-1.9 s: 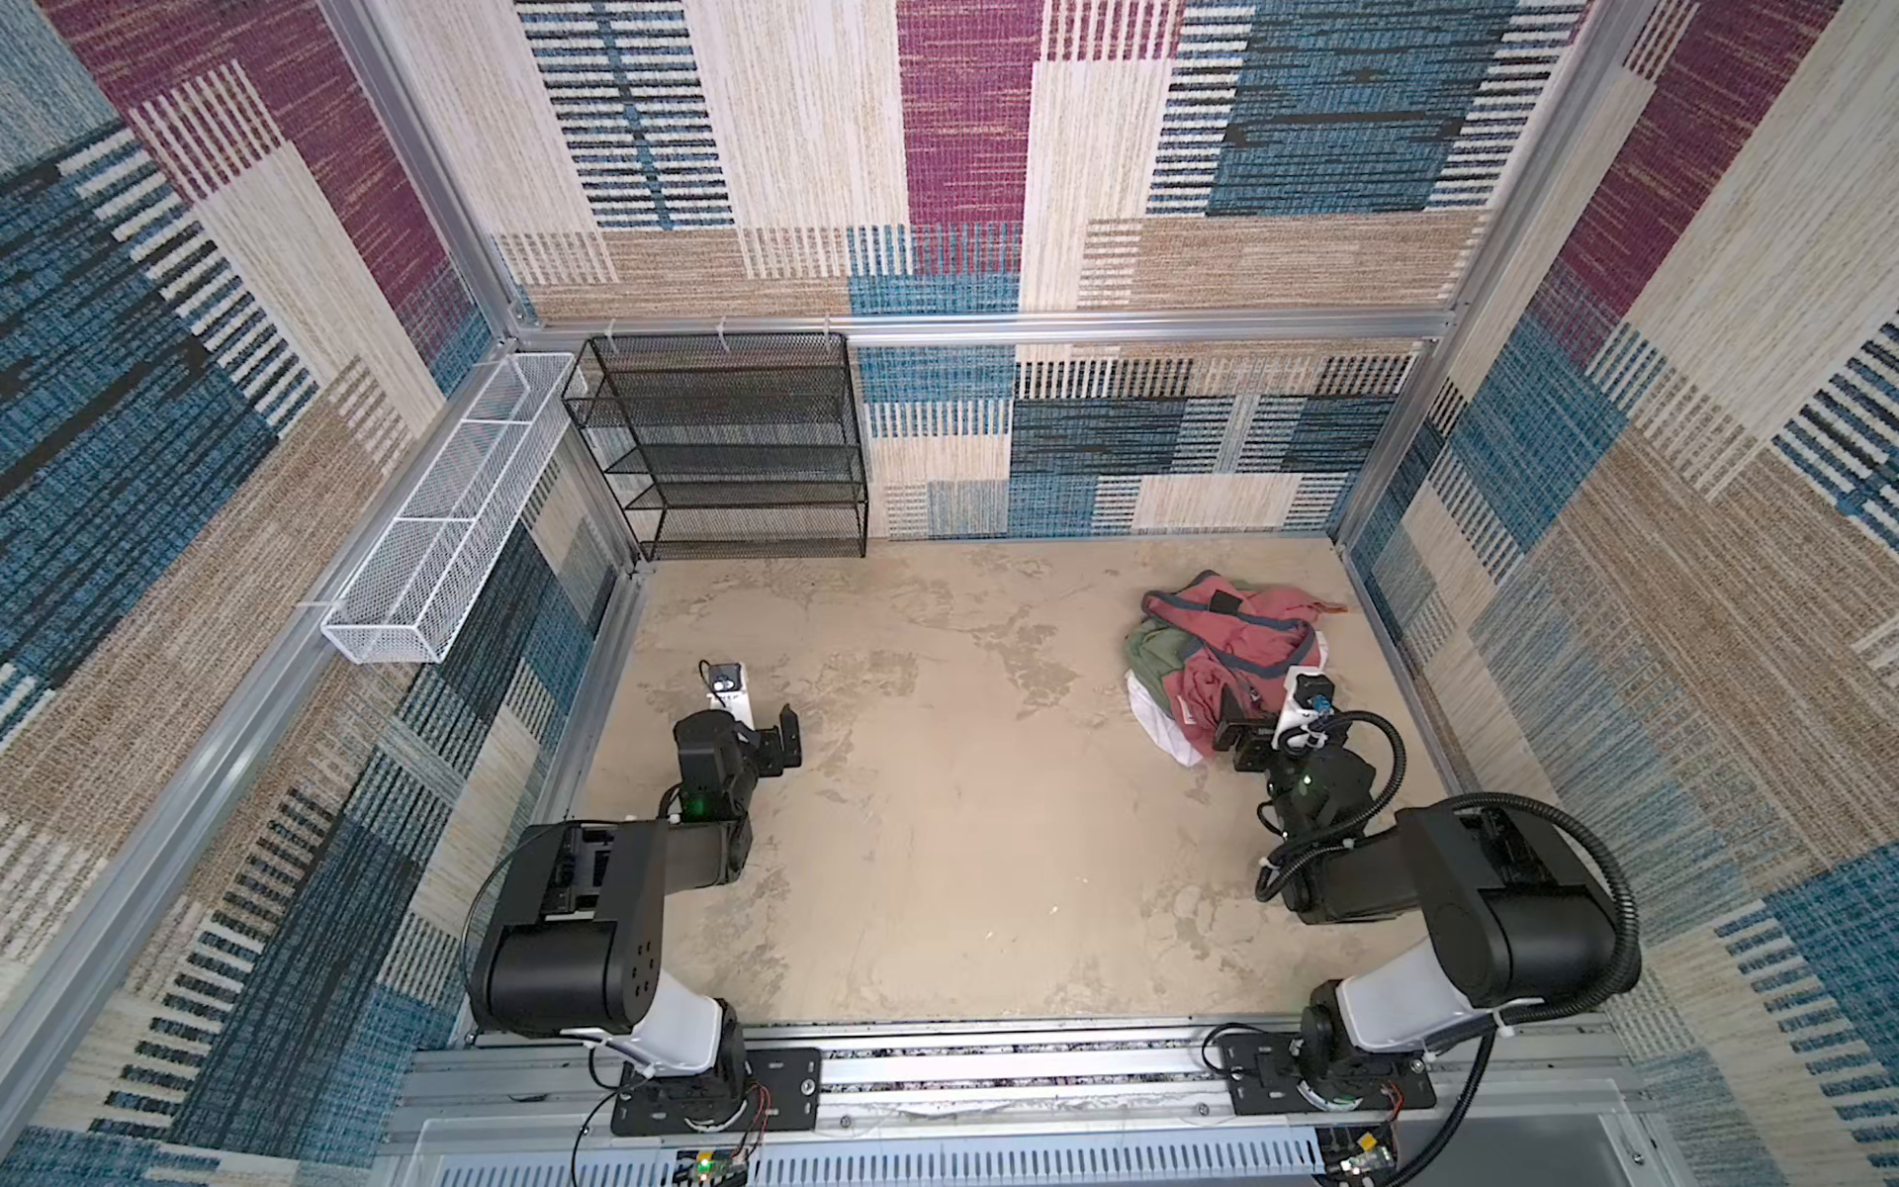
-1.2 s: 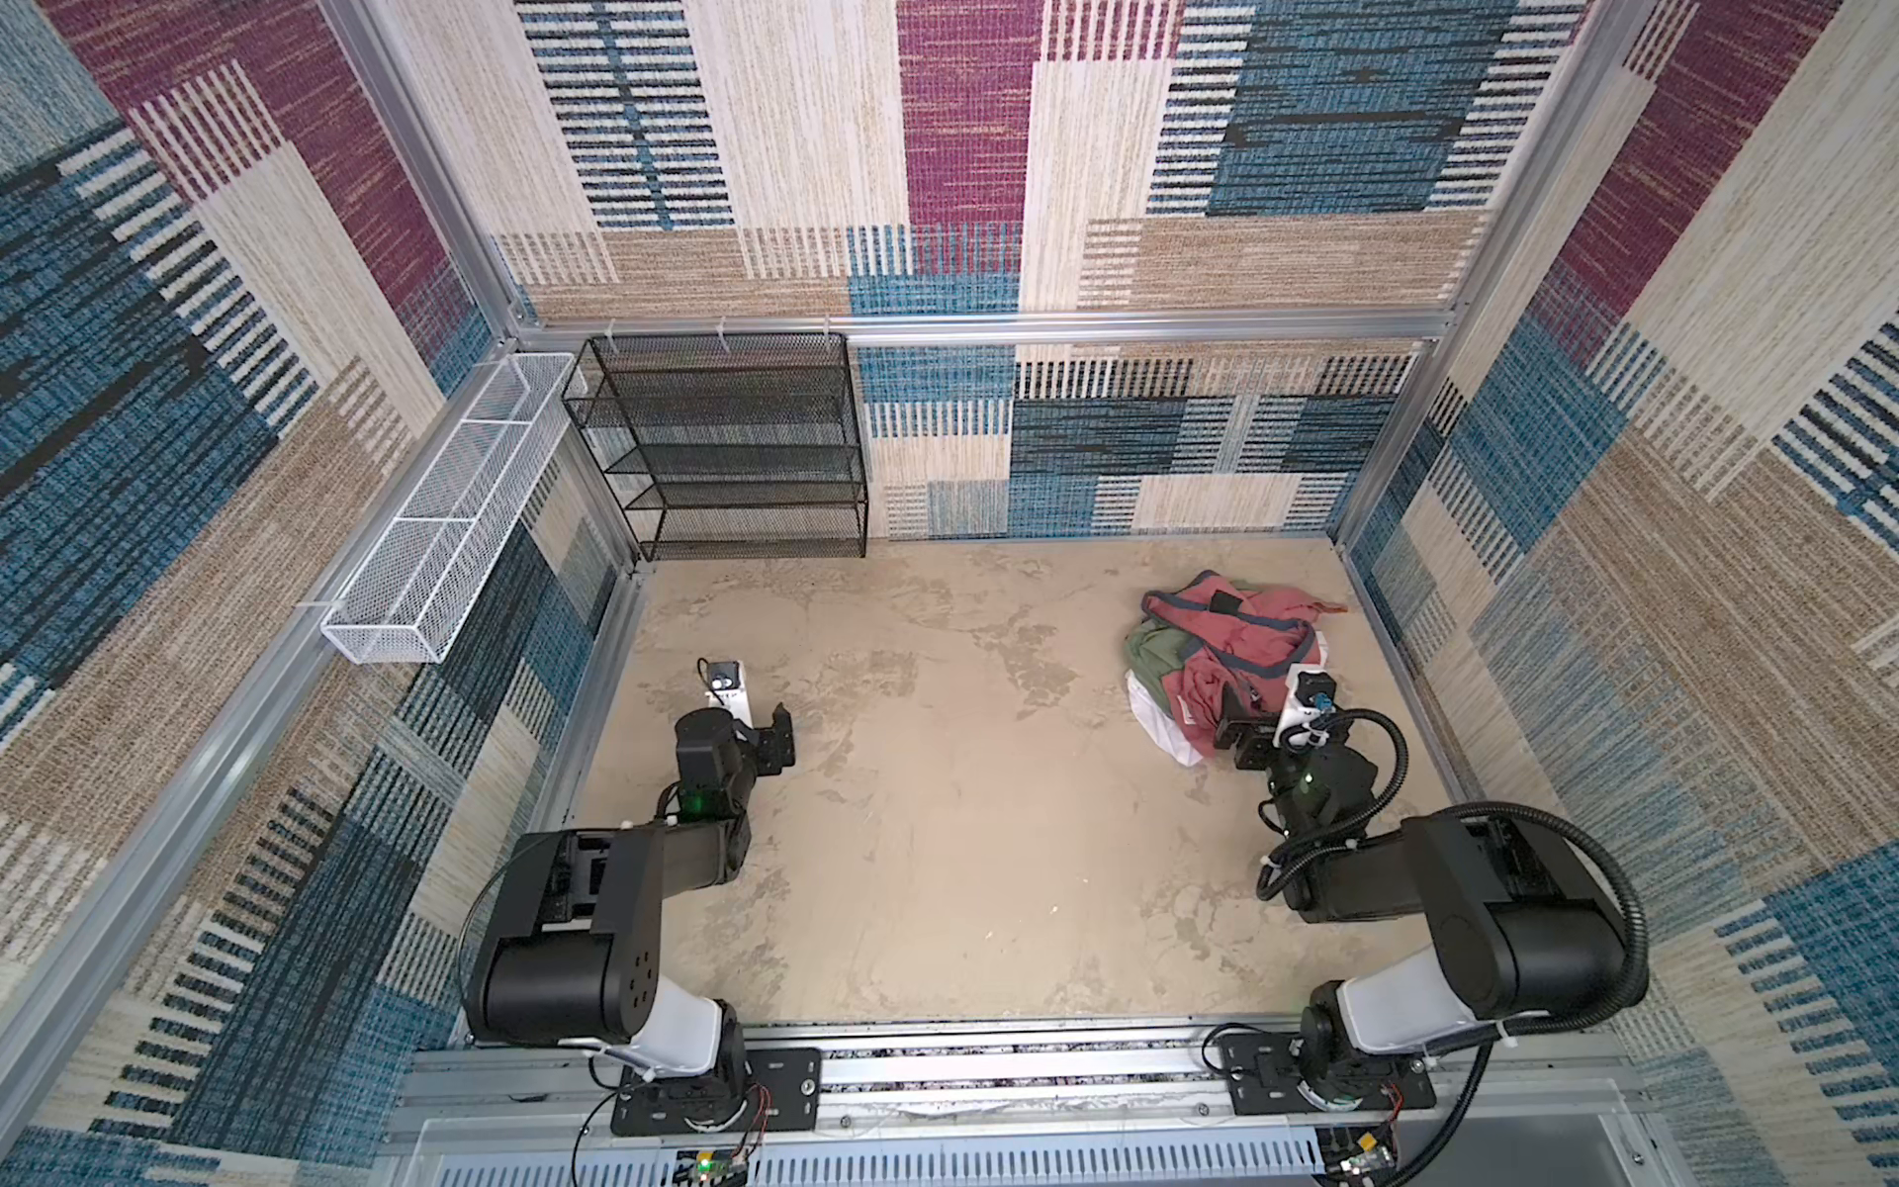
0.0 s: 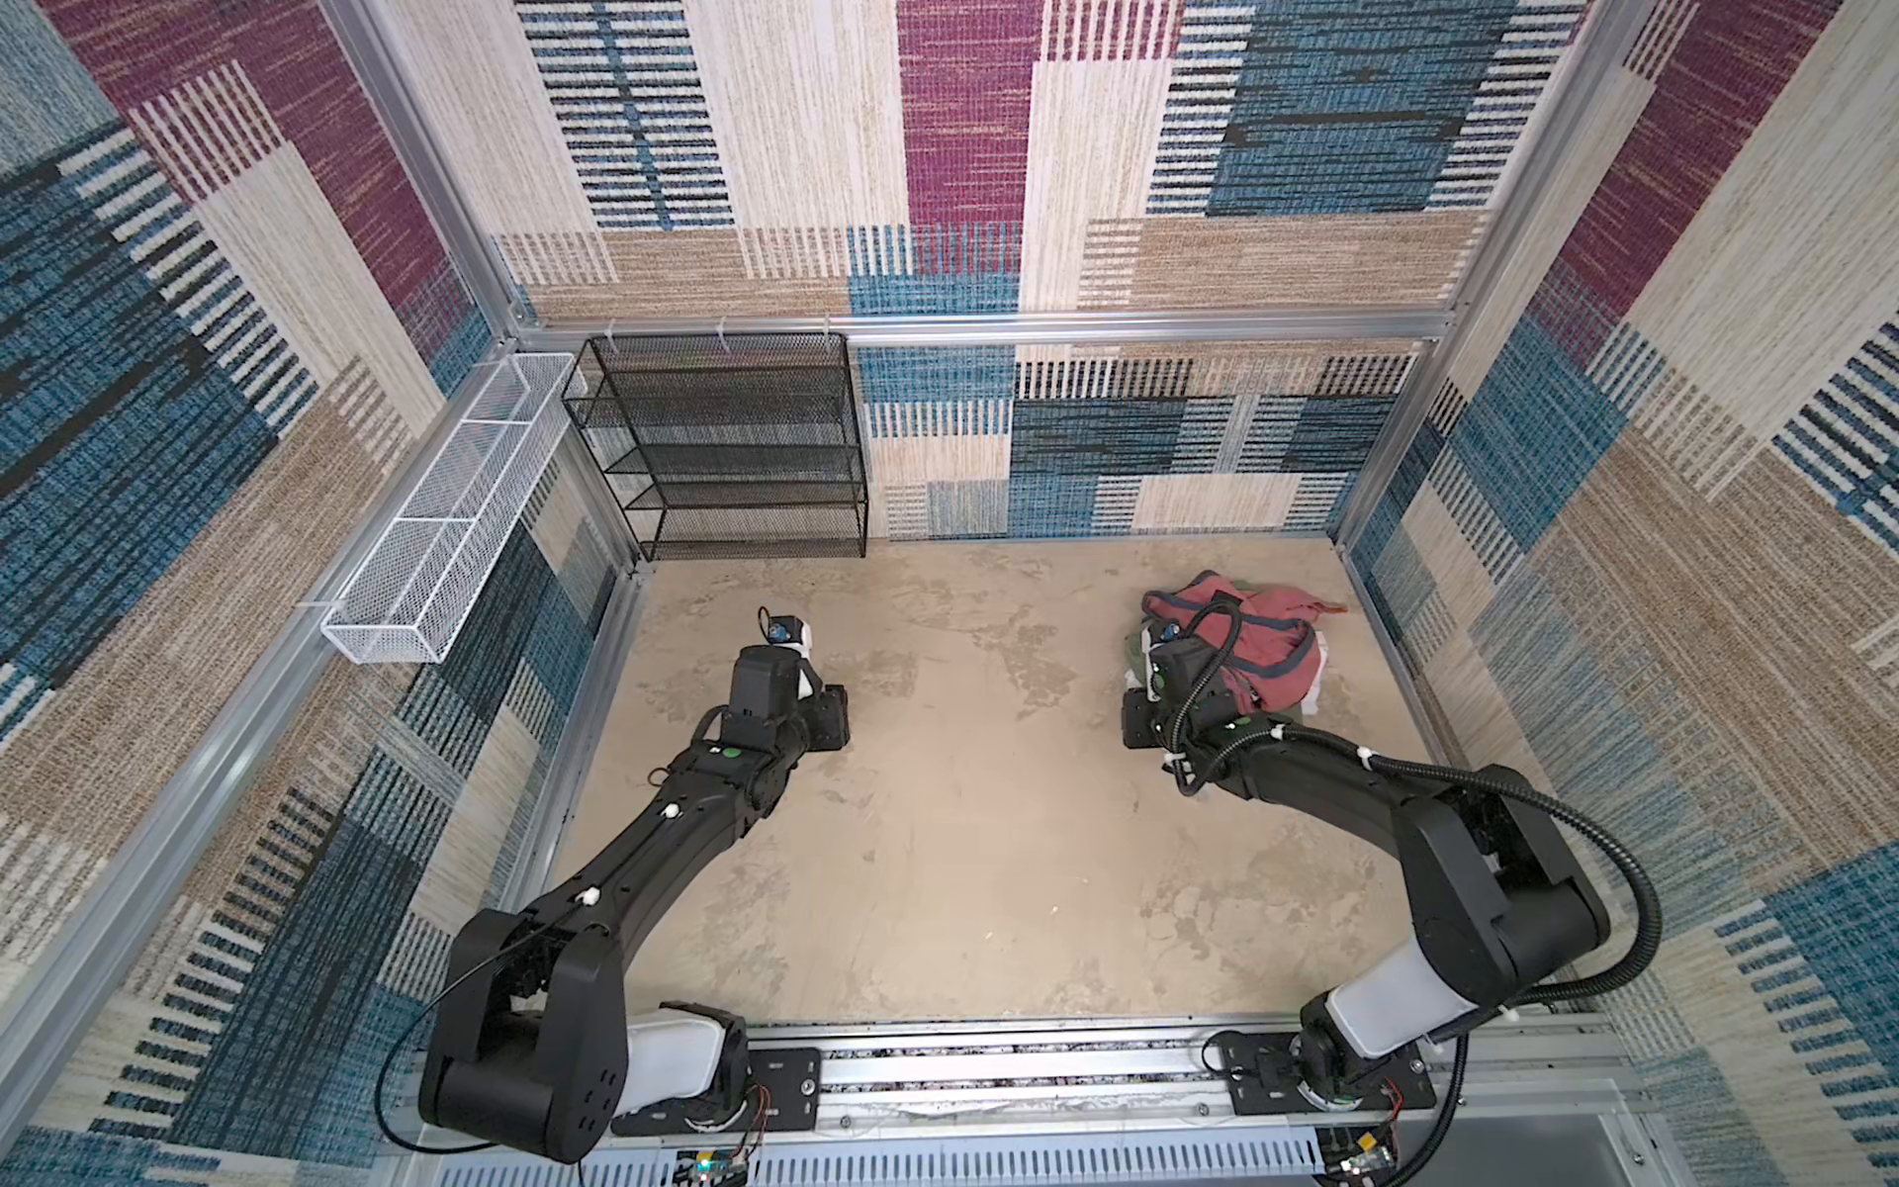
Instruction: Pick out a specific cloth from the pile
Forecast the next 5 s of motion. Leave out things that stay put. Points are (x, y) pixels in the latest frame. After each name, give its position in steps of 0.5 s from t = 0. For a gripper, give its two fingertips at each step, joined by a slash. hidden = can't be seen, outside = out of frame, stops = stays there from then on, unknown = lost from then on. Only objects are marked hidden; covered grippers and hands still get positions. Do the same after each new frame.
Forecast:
white cloth: (1211, 688) (1211, 688) (1211, 688) (1211, 688) (1211, 688) (1211, 688) (1216, 678) (1202, 653) (1187, 636) (1169, 617) (1135, 588)
olive green cloth: (1184, 659) (1184, 659) (1184, 659) (1184, 659) (1184, 659) (1184, 659) hidden (1249, 668) (1255, 661) (1240, 656) (1214, 664)
robot's right gripper: (1127, 705)/(1150, 704) (1134, 707)/(1163, 707) (1136, 710)/(1163, 710) (1135, 707)/(1157, 707) (1135, 709)/(1156, 708) (1137, 702)/(1156, 701) (1150, 681)/(1152, 681) (1177, 620)/(1179, 620) (1199, 558)/(1201, 558) (1202, 499)/(1203, 499) (1180, 454)/(1182, 454)

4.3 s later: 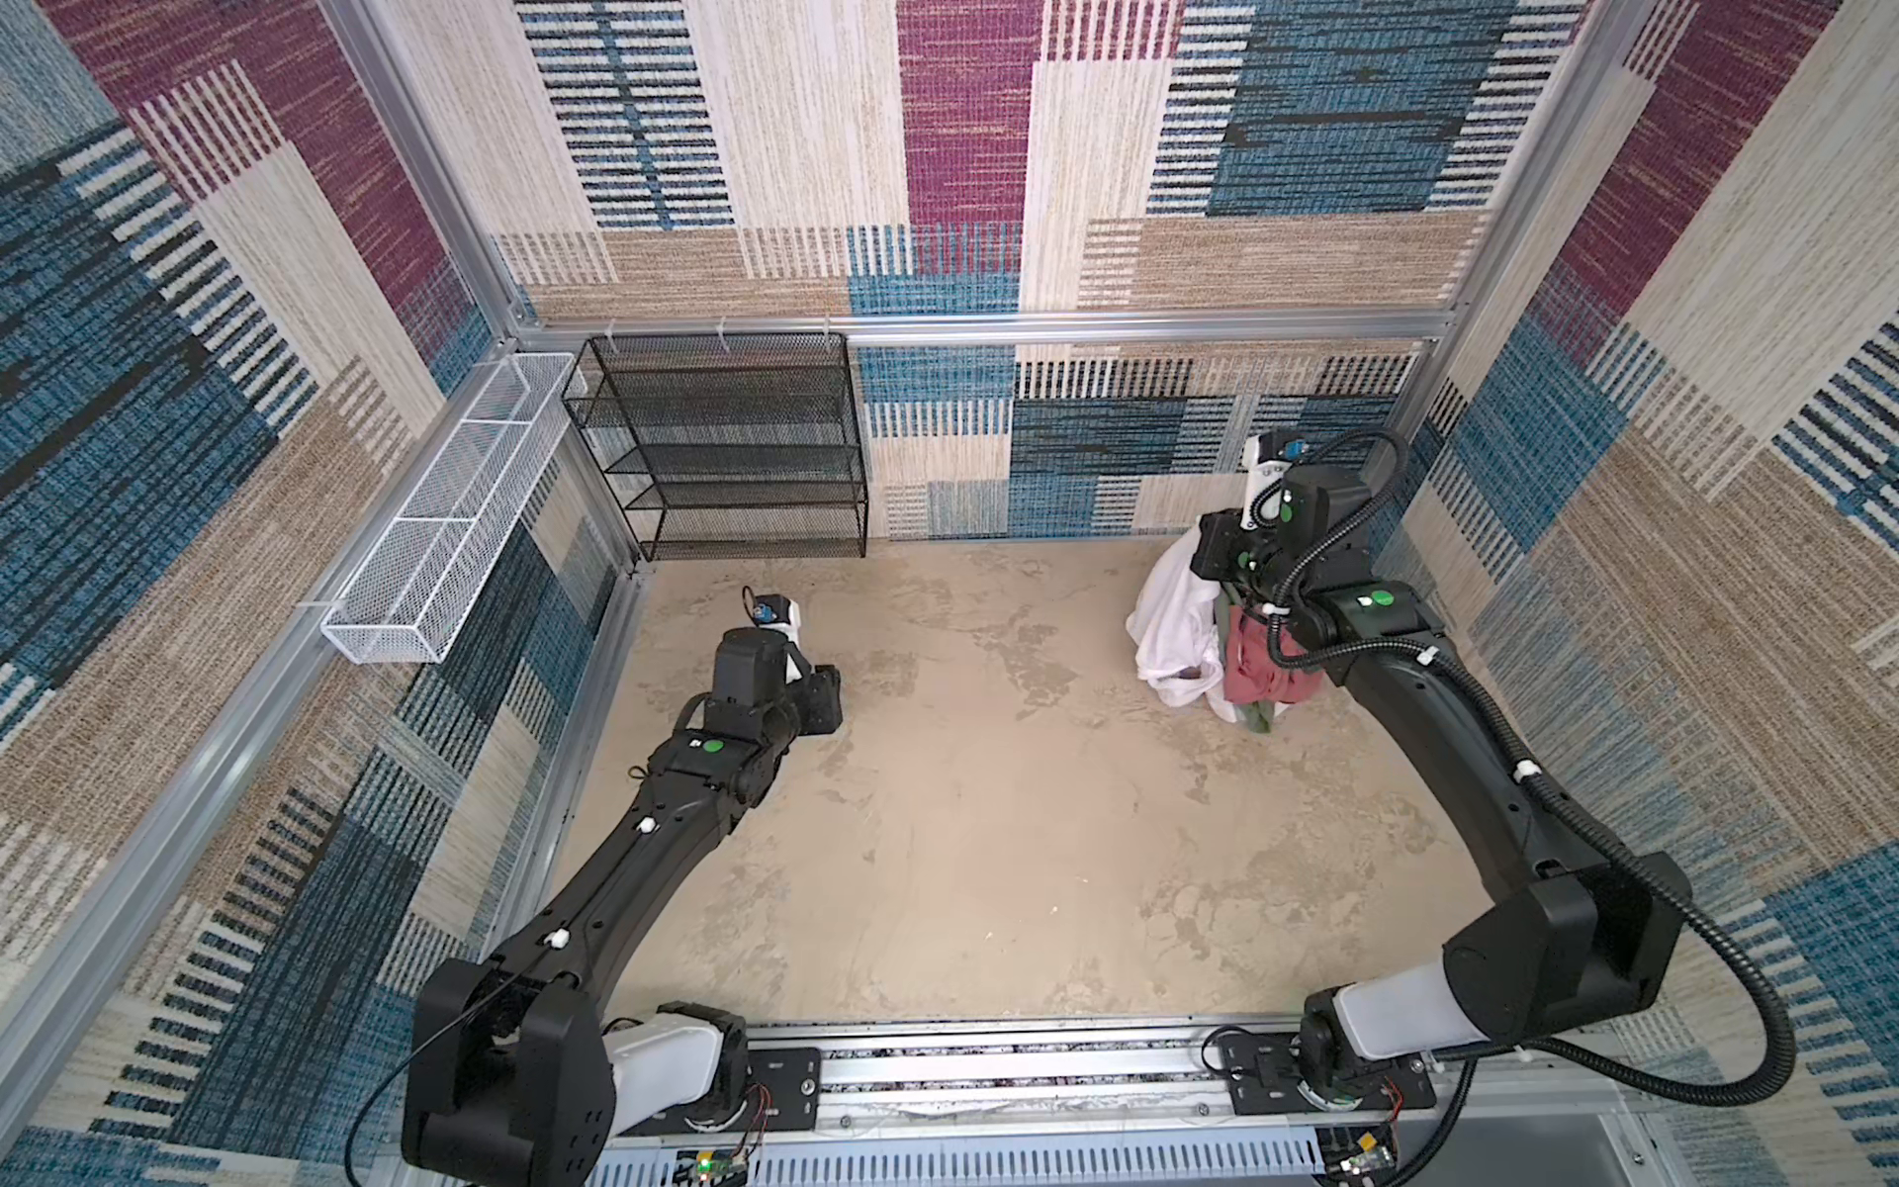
white cloth: (1181, 626) (1147, 598) (1123, 554) (1082, 519) (980, 536) (880, 600) (804, 665) (797, 699) (792, 727) stops
red cloth with grey trim: (1270, 650) (1260, 670) (1269, 699) (1282, 717) stops
robot's left gripper: (796, 679)/(838, 676) (797, 678)/(839, 674) (791, 669)/(834, 665) (782, 663)/(825, 657) (744, 667)/(792, 659) (713, 694)/(763, 685) (698, 725)/(751, 715) (698, 734)/(751, 725) (706, 737)/(757, 728) (739, 725)/(787, 716) (838, 722)/(877, 717)
robot's right gripper: (1202, 520)/(1204, 520) (1190, 470)/(1192, 470) (1176, 405)/(1177, 405) (1134, 352)/(1136, 352) (996, 382)/(997, 382) (863, 444)/(864, 444) (769, 536)/(770, 535) (725, 628)/(726, 627) (706, 674)/(720, 668) (782, 687)/(803, 681) (945, 689)/(970, 686)

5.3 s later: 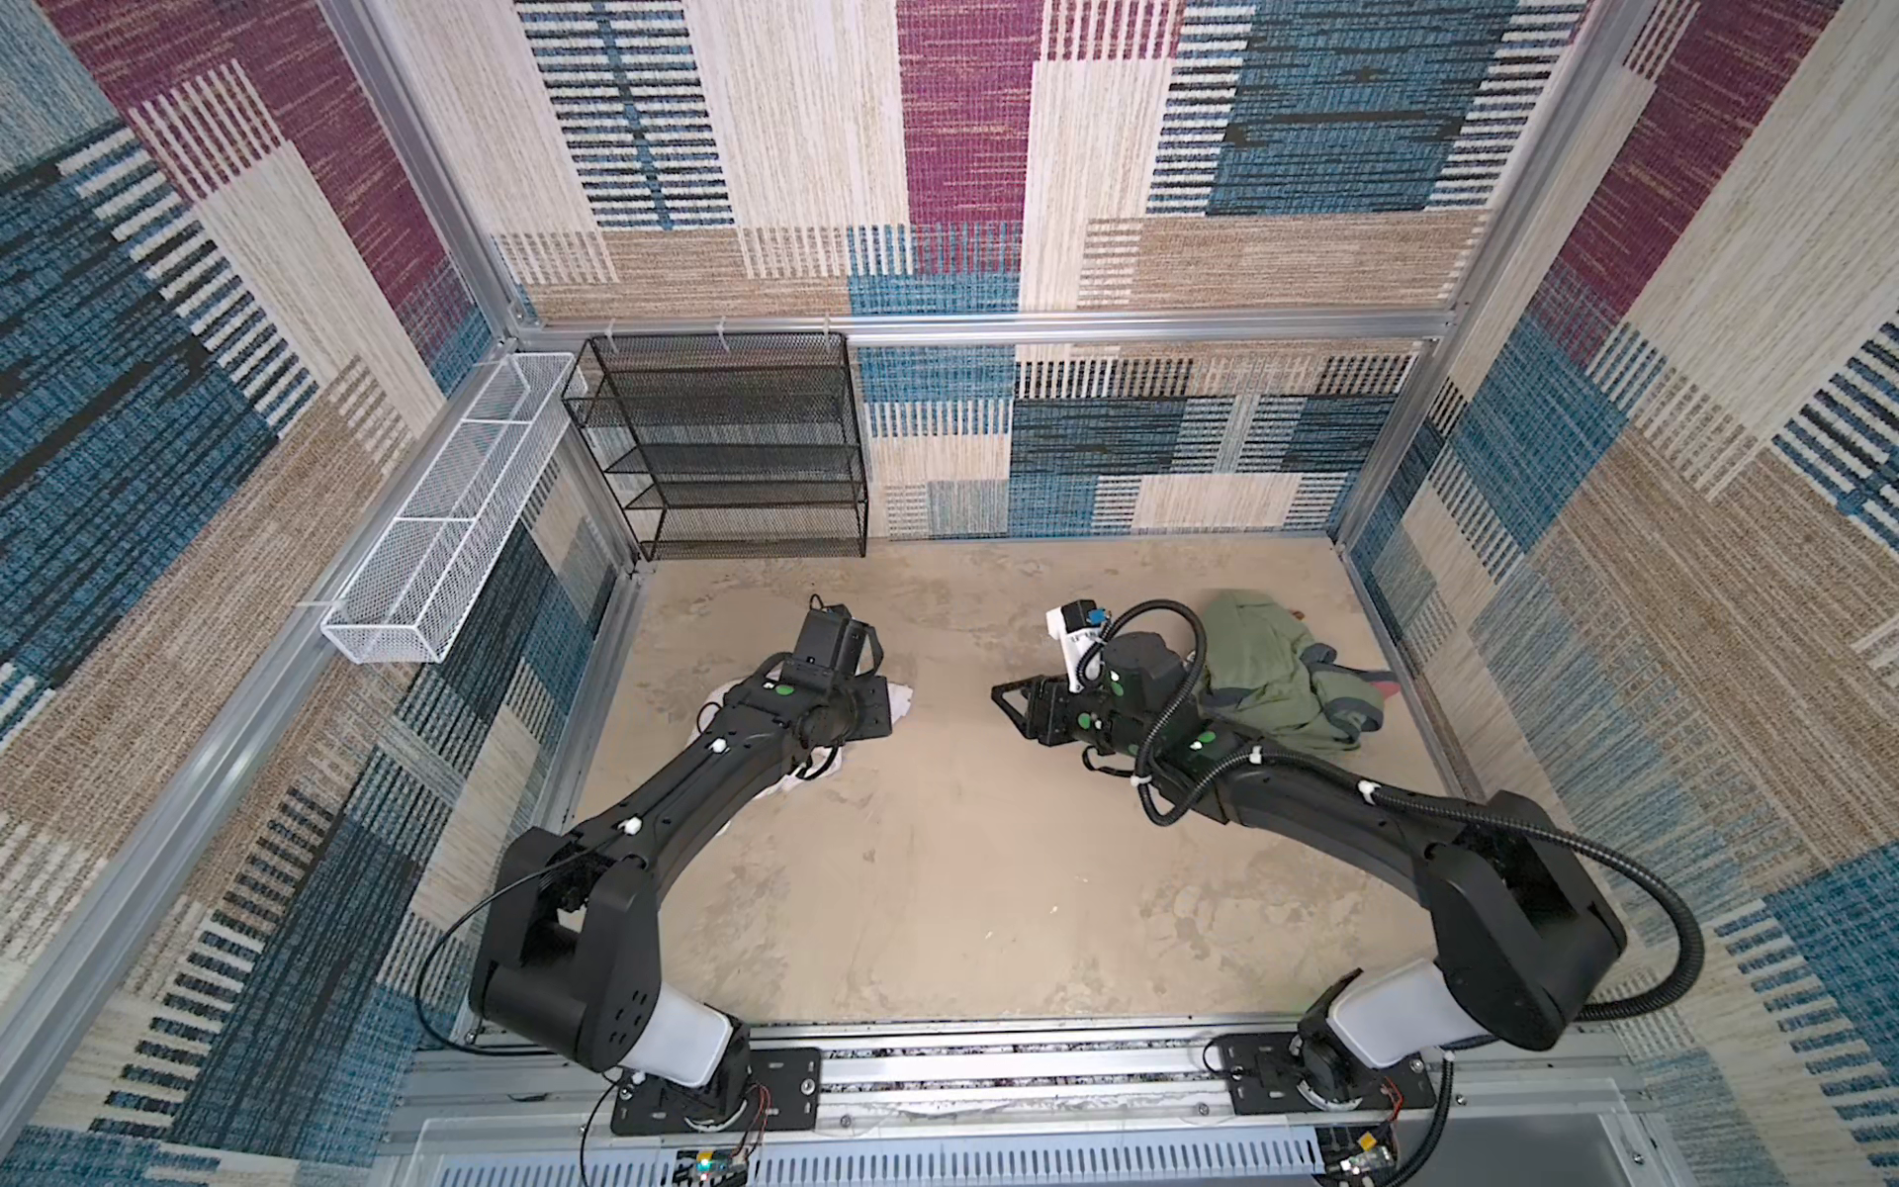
robot's left gripper: (850, 710)/(886, 706) (877, 706)/(906, 703) (886, 698)/(914, 696) (883, 697)/(910, 696) (892, 695)/(895, 695) (893, 641)/(896, 641) (883, 594)/(886, 594) (795, 621)/(798, 621) (727, 689)/(730, 688) (695, 718)/(698, 717) (679, 741)/(682, 740)
robot's right gripper: (994, 692)/(1022, 689) (1070, 682)/(1103, 681) (1084, 678)/(1117, 679) (1083, 680)/(1117, 680) (1084, 679)/(1117, 680) (1084, 678)/(1118, 679) (1084, 675)/(1117, 676) (1074, 667)/(1105, 668) (1063, 663)/(1093, 664) stops

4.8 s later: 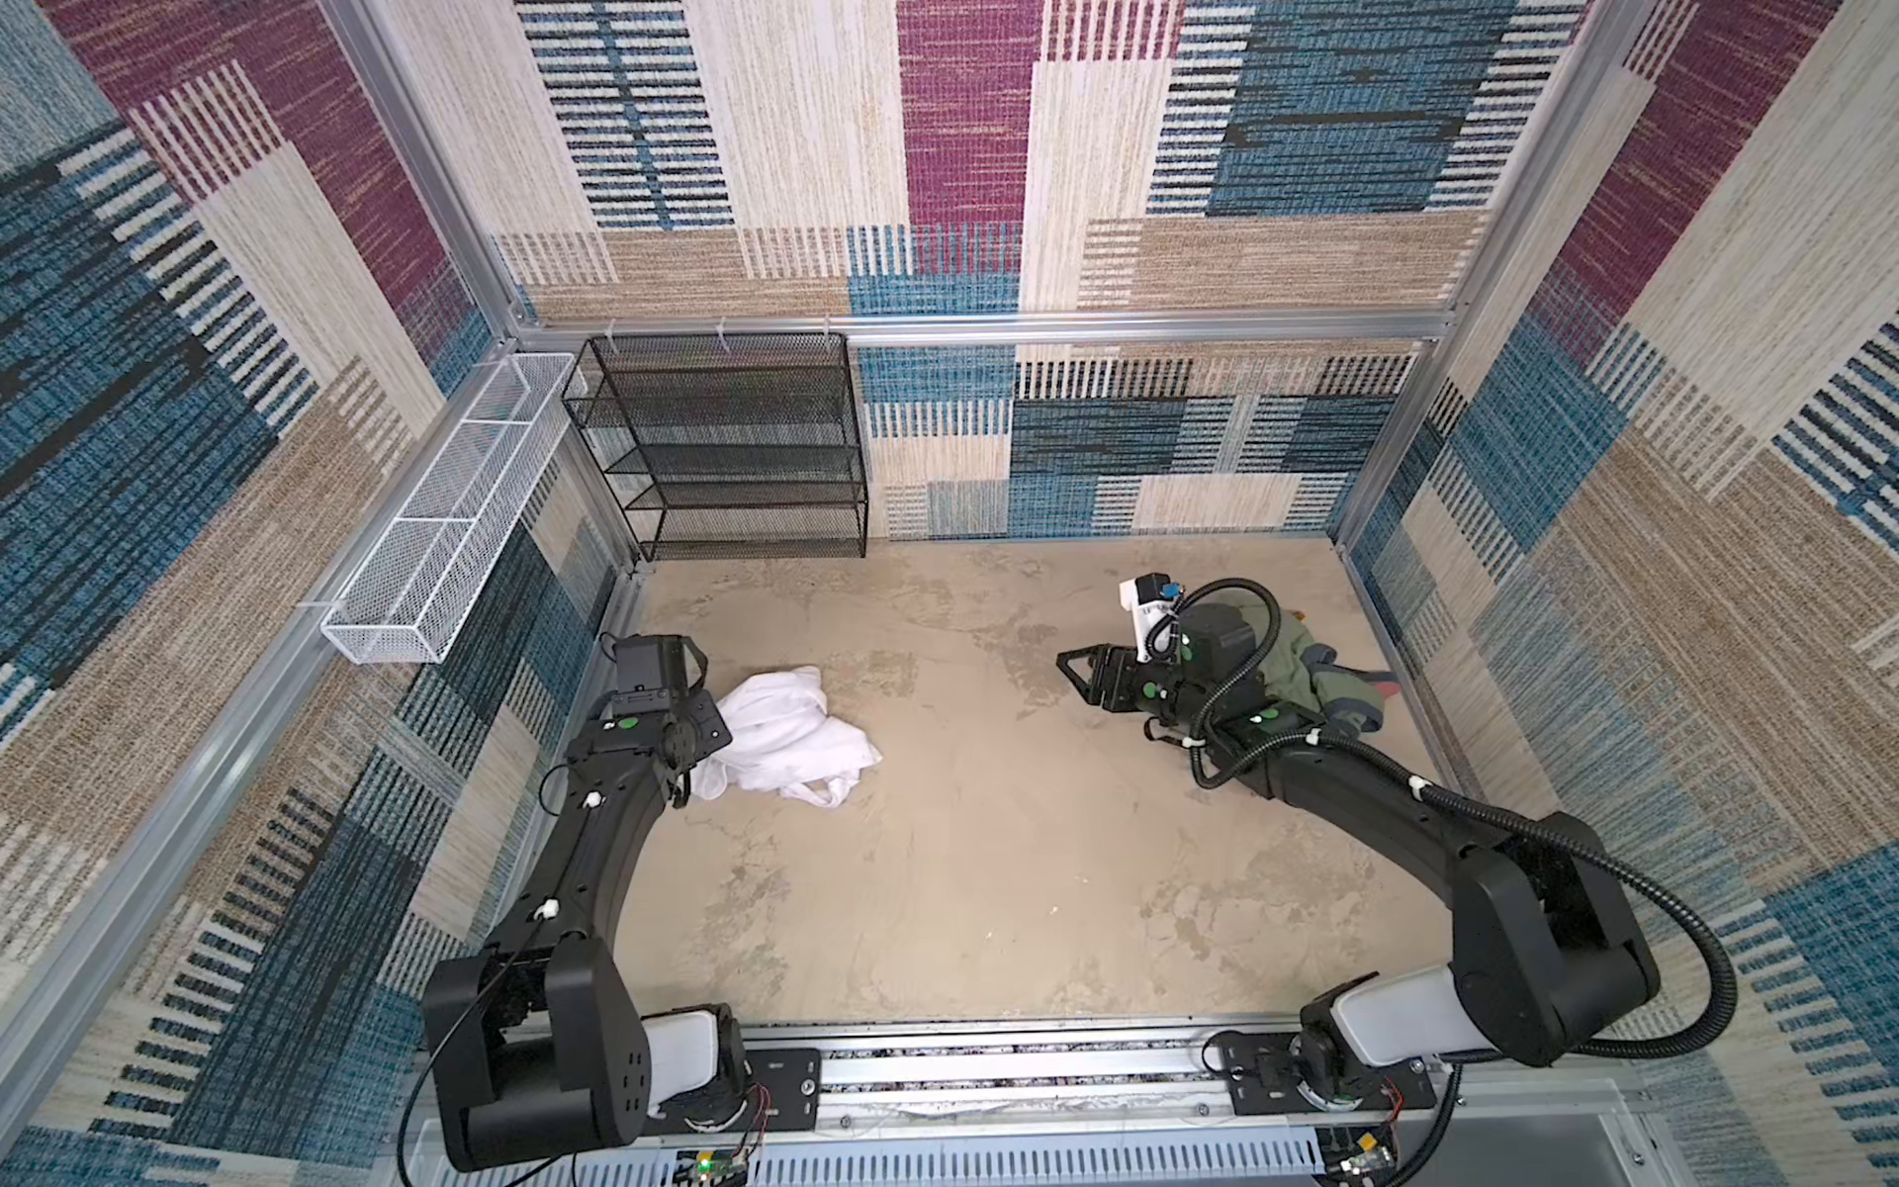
white cloth: (777, 739) (775, 744) (774, 745) (770, 745) (734, 730) (704, 718) (697, 718) stops
robot's left gripper: (686, 734)/(689, 732) (659, 755)/(685, 738) (733, 716)/(751, 708) (778, 746)/(791, 740) (738, 727)/(749, 719) (713, 697)/(724, 688) (739, 685)/(759, 674) (729, 698)/(790, 684) (724, 729)/(787, 727) (729, 715)/(790, 715) (724, 714)/(786, 712)
robot's right gripper: (1059, 659)/(1089, 660) (1060, 659)/(1090, 661) (1062, 668)/(1092, 669) (1057, 664)/(1086, 666) (1046, 653)/(1075, 655) (1049, 640)/(1078, 643) (1064, 630)/(1115, 632) (1205, 643)/(1282, 650) (1245, 697)/(1323, 713) (1249, 693)/(1328, 708) (1233, 689)/(1310, 696)

